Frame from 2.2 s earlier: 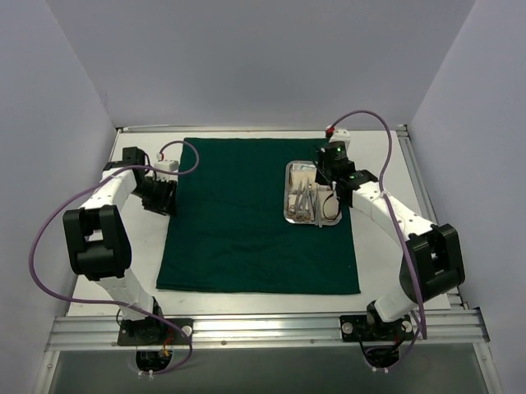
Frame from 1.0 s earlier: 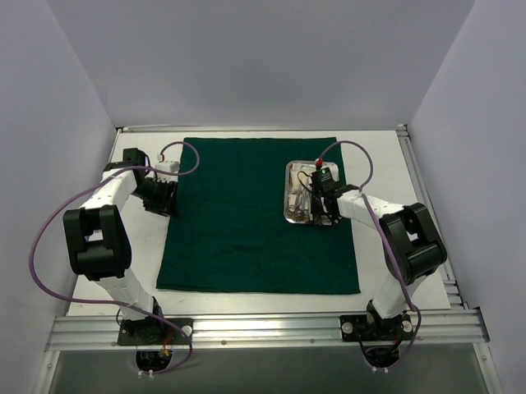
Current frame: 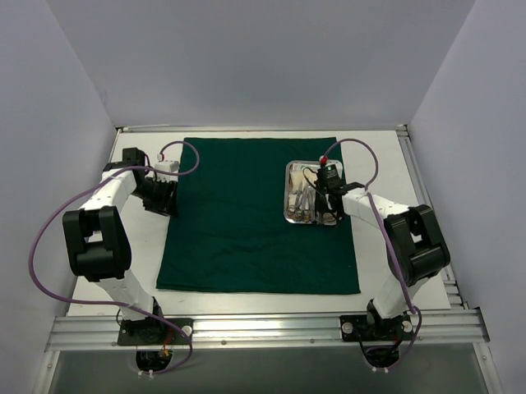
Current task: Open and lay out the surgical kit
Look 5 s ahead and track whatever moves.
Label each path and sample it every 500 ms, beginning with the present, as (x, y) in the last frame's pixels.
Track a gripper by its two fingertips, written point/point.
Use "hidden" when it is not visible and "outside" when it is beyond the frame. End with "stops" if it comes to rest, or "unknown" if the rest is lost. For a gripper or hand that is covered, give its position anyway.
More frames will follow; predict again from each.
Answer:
steel tweezers: (318, 207) (319, 207) (319, 207) (319, 207) (319, 206) (319, 205) (319, 204) (310, 188) (291, 171) (257, 169) (244, 171)
steel tweezers: (316, 205) (316, 205) (316, 205) (316, 205) (316, 205) (316, 205) (316, 203) (307, 188) (289, 173) (254, 171) (241, 173)
robot's left gripper: (169, 215)/(178, 216) (169, 214)/(177, 215) (168, 214)/(177, 215) (168, 214)/(177, 215) (168, 213)/(176, 215) (168, 213)/(177, 215) (168, 213)/(176, 215) (168, 213)/(176, 215) (178, 202)/(184, 203) (217, 193)/(221, 196) (233, 192)/(236, 195)
robot's right gripper: (320, 208)/(323, 208) (320, 204)/(323, 205) (320, 204)/(324, 205) (321, 205)/(323, 205) (322, 202)/(325, 203) (318, 207)/(322, 207) (319, 206)/(322, 206) (321, 199)/(324, 199) (302, 174)/(305, 174) (250, 175)/(252, 175) (241, 177)/(244, 177)

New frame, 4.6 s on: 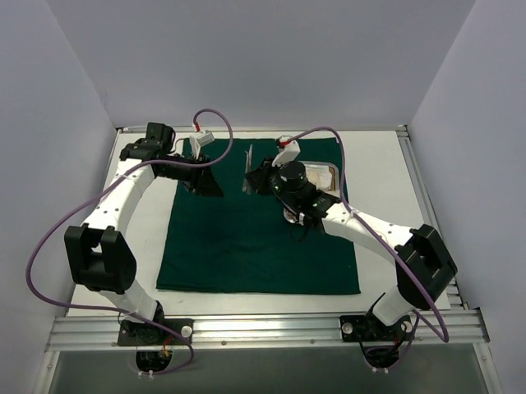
steel tweezers: (249, 169) (242, 172) (242, 173) (241, 173) (241, 173) (242, 174) (241, 177) (229, 184) (215, 193) (201, 202) (193, 207)
steel tweezers: (246, 171) (240, 173) (240, 175) (240, 175) (240, 175) (240, 176) (243, 181) (254, 195) (254, 197) stops
robot's left gripper: (220, 191)/(224, 194) (235, 192)/(238, 195) (237, 191)/(239, 192) (237, 190)/(239, 192) (236, 188)/(238, 190) (238, 190)/(238, 190) (234, 192)/(234, 192) (224, 200)/(224, 200) (193, 214)/(193, 214) (190, 220)/(190, 220) (192, 220)/(192, 220)
robot's right gripper: (247, 175)/(250, 174) (240, 177)/(243, 177) (239, 180)/(241, 179) (239, 180)/(241, 179) (238, 180)/(241, 180) (238, 180)/(241, 180) (240, 184)/(243, 184) (254, 198)/(256, 198) (251, 206)/(253, 206) stops

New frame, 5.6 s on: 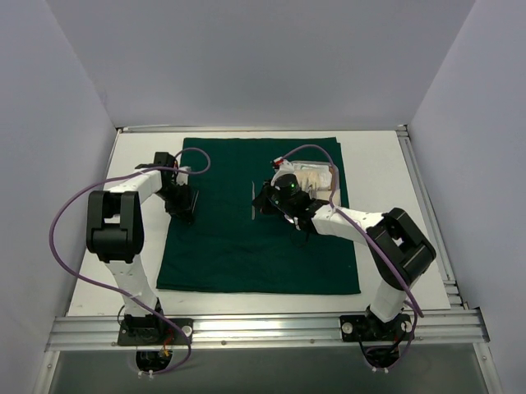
steel tweezers: (253, 200) (240, 191) (226, 181) (217, 175) (214, 182) (203, 206) (204, 209) (205, 206) stops
robot's left gripper: (191, 220)/(192, 220) (193, 186)/(200, 189) (219, 185)/(220, 188) (221, 186)/(221, 186) (216, 192)/(216, 192) (204, 219)/(204, 219) (204, 218)/(204, 218) (203, 214)/(203, 214) (203, 213)/(205, 213) (203, 212)/(205, 212) (199, 199)/(202, 199)
robot's right gripper: (253, 203)/(254, 203) (233, 180)/(235, 179) (218, 178)/(219, 177) (217, 178)/(218, 177) (218, 180)/(224, 176) (242, 179)/(253, 178) (255, 184)/(266, 184) (256, 184)/(268, 184) (257, 185)/(268, 185) (262, 185)/(274, 184) (315, 185)/(322, 186)

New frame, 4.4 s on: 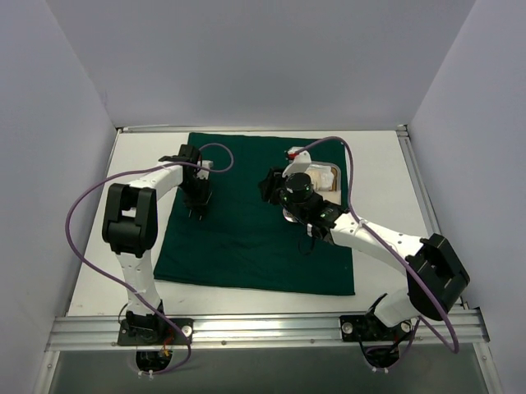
steel tweezers: (194, 200) (194, 200) (194, 201) (194, 204) (194, 208) stops
long steel tweezers: hidden (312, 203) (313, 203) (314, 203) (315, 203) (316, 202) (309, 197) (262, 188) (220, 211) stops
robot's left gripper: (203, 212)/(205, 213) (201, 202)/(204, 202) (167, 207)/(172, 206) (175, 213)/(175, 213) (179, 220)/(179, 220) (176, 224)/(176, 224) (173, 224)/(174, 224) (166, 222)/(168, 222) (168, 218)/(169, 218) stops
robot's right gripper: (260, 183)/(272, 183) (311, 185)/(319, 186) (316, 197)/(324, 198) (316, 198)/(322, 199) (317, 196)/(321, 196) (318, 195)/(320, 195) (321, 189)/(323, 190) (272, 181)/(274, 181) (222, 204)/(224, 204) (220, 208)/(222, 209) (220, 208)/(223, 209)

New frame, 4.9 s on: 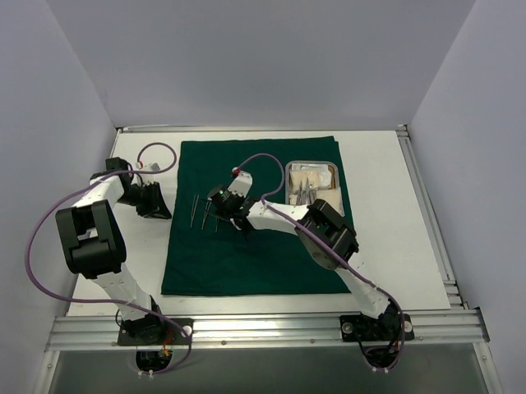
surgical scissors: (302, 204) (302, 204) (302, 204) (302, 204) (302, 204) (302, 204) (300, 203) (299, 202) (291, 203) (249, 210) (254, 213)
robot's left gripper: (170, 217)/(171, 216) (169, 217)/(170, 216) (165, 218)/(167, 217) (156, 207)/(158, 206) (157, 207)/(159, 206) stops
robot's right gripper: (221, 209)/(223, 209) (220, 203)/(224, 204) (284, 164)/(289, 164) (299, 203)/(304, 203) (304, 203)/(308, 203) (302, 202)/(306, 202) (303, 202)/(306, 202) (304, 199)/(307, 199) (287, 201)/(290, 201) (248, 207)/(251, 207) (254, 211)/(257, 211)

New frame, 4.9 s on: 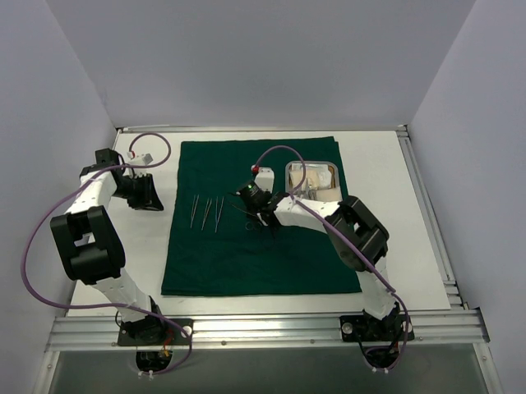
ring-handled steel clamp: (307, 204) (307, 204) (307, 204) (307, 204) (307, 204) (307, 204) (307, 204) (307, 198) (284, 196) (275, 211) (275, 211)
robot's right gripper: (254, 211)/(257, 211) (254, 211)/(260, 211) (272, 190)/(279, 190) (306, 194)/(312, 195) (304, 201)/(307, 201) (305, 200)/(307, 201) (305, 201)/(307, 201) (303, 194)/(305, 194) (277, 193)/(279, 194) (270, 210)/(272, 210) (272, 210)/(274, 210)

